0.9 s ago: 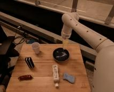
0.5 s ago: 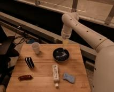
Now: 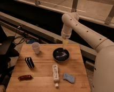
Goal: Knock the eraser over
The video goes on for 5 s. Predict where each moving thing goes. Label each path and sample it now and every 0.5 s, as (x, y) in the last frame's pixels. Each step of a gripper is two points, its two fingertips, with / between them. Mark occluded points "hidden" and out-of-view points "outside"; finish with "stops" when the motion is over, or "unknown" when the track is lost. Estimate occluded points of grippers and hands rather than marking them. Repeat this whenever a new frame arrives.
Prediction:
robot's right gripper: (64, 50)/(61, 40) (64, 50)/(61, 40) (64, 50)/(61, 40) (62, 50)/(60, 41) (59, 50)/(57, 43) (58, 50)/(55, 43) (55, 51)/(52, 44) (51, 53)/(48, 46) (48, 55)/(45, 47) (44, 57)/(41, 49) (40, 58)/(37, 51)

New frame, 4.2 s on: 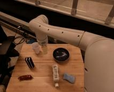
robot's right gripper: (46, 56)/(43, 48) (43, 58)/(40, 50) (39, 58)/(37, 53) (35, 59)/(34, 56) (33, 59)/(33, 58) (35, 61)/(34, 57) (36, 58)/(36, 56) (38, 60)/(38, 59) (36, 62)/(36, 61) (36, 60)/(36, 60) (35, 63)/(35, 63)

